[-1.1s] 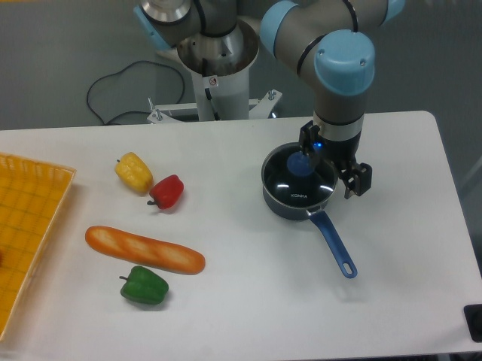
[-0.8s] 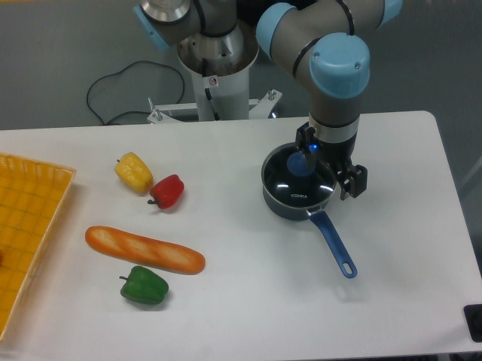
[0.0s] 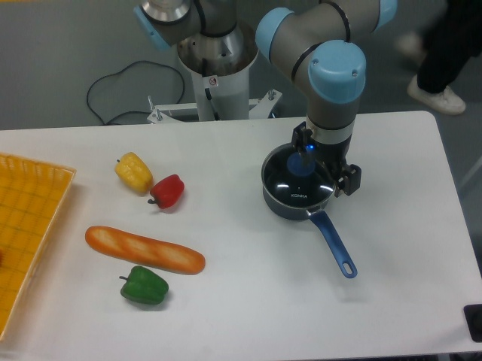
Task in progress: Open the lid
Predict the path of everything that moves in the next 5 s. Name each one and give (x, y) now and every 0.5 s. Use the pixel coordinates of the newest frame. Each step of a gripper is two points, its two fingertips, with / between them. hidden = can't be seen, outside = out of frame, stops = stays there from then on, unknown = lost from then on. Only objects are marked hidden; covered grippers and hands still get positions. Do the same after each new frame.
gripper: (338, 193)/(307, 165) (336, 192)/(305, 164) (324, 197)/(295, 168) (324, 195)/(295, 166) (332, 188)/(301, 160) (350, 172)/(317, 147) (347, 166)/(311, 147) (330, 179)/(291, 163) (319, 184)/(281, 169) (322, 178)/(285, 162) (319, 177)/(283, 161)

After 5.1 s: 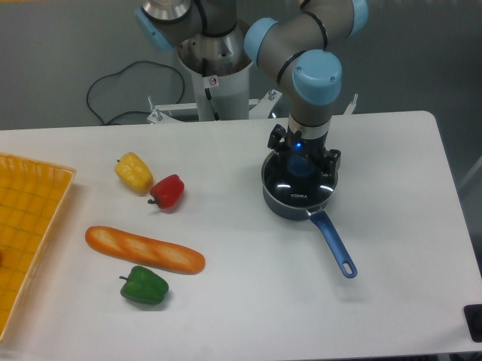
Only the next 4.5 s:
glass lid with blue knob: (299, 176) (299, 176) (299, 176) (299, 176) (297, 174) (298, 174) (298, 175) (299, 178) (297, 189) (294, 198)
gripper: (319, 177)/(283, 160) (320, 174)/(284, 158) (319, 174)/(285, 159) (314, 174)/(283, 159) (311, 172)/(283, 159) (312, 170)/(287, 157) (309, 170)/(287, 159) (309, 172)/(289, 162) (305, 185)/(286, 174) (303, 193)/(284, 181)

